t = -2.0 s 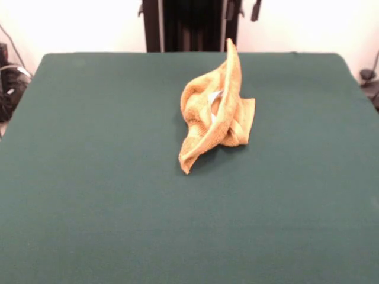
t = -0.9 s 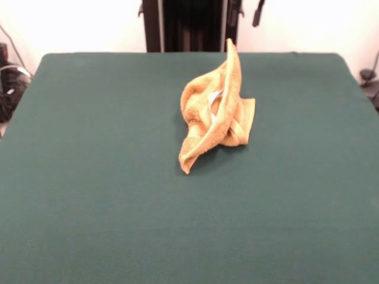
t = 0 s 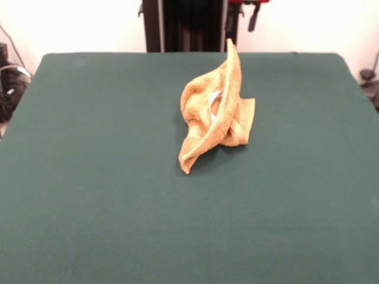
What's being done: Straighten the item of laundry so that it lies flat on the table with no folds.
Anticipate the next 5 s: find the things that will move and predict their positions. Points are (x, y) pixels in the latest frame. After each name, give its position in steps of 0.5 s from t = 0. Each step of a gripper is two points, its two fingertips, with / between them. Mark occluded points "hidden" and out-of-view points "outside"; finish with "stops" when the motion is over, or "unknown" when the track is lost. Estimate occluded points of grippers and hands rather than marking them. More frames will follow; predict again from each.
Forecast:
gripper: (247, 22)/(230, 22) (246, 14)/(228, 13) (255, 9)/(236, 9) (251, 22)/(233, 21) (245, 32)/(226, 31) (233, 44)/(214, 42) (229, 48)/(212, 47) (233, 47)/(216, 46) (235, 45)/(217, 44) (236, 49)/(217, 47) (237, 59)/(217, 57)

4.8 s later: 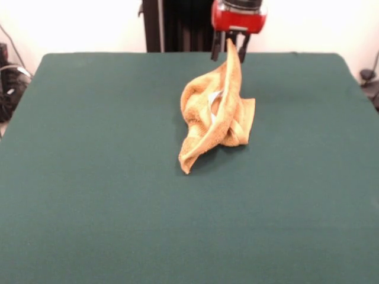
orange towel: (216, 111) (216, 111) (218, 109) (220, 108) (222, 107) (222, 106) (222, 102) (215, 93) (205, 86) (179, 77) (152, 74)
gripper: (237, 52)/(218, 50) (239, 62)/(219, 59) (253, 65)/(233, 63) (267, 59)/(247, 57) (259, 58)/(245, 56) (250, 57)/(250, 57) (244, 49)/(244, 49) (234, 21)/(234, 21) (194, 5)/(194, 5) outside outside

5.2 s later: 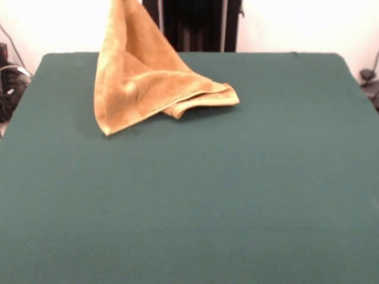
orange towel: (149, 76) (159, 92) (159, 91) (159, 91) (159, 91) (159, 91) (159, 91) (159, 91) (159, 91) (161, 93) (161, 93)
gripper: outside (150, 41)/(146, 40) (171, 46)/(152, 46) (171, 41)/(151, 40) (175, 6)/(153, 2) (180, 0)/outside (204, 24)/(183, 22) (228, 47)/(208, 46) (229, 66)/(210, 66) (225, 84)/(207, 84) (224, 86)/(206, 85)

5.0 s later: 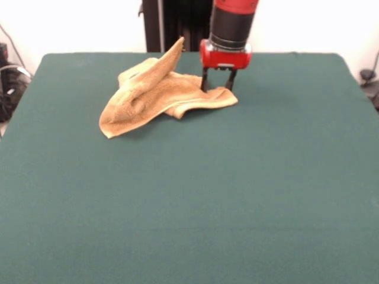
orange towel: (161, 93) (163, 93) (163, 93) (164, 93) (167, 93) (170, 91) (179, 89) (179, 91) (171, 96) (192, 93) (172, 101)
gripper: (224, 86)/(206, 85) (220, 86)/(209, 86) (215, 87)/(215, 87) (216, 87)/(216, 87) (219, 84)/(219, 84) (221, 78)/(221, 78) (240, 65)/(240, 65) (233, 79)/(233, 79) (230, 84)/(230, 84) (247, 65)/(247, 65) (211, 74)/(211, 74)

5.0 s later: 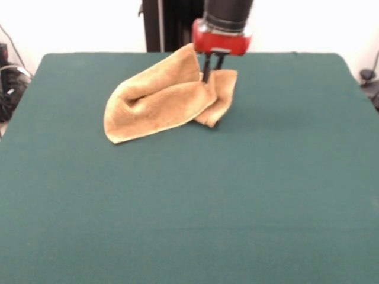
orange towel: (172, 101) (159, 102) (157, 105) (158, 107) (159, 107) (160, 107) (159, 110) (154, 114) (150, 115) stops
gripper: (209, 75)/(209, 75) (165, 85)/(165, 85) (164, 89)/(164, 89) (178, 102)/(178, 102) (202, 117)/(202, 117) (200, 121)/(200, 121) (194, 127)/(194, 127) (175, 135)/(175, 135) (154, 138)/(152, 138) (160, 136)/(138, 134) (163, 133)/(142, 131)

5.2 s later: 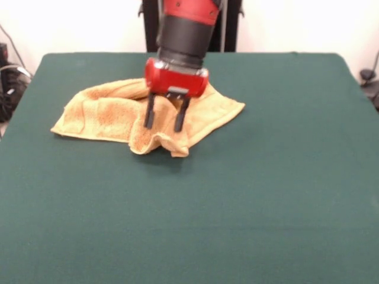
gripper: (172, 123)/(151, 120) (204, 90)/(183, 85) (189, 86)/(168, 82) (202, 84)/(183, 82) (225, 86)/(207, 84) (223, 86)/(206, 84) stops

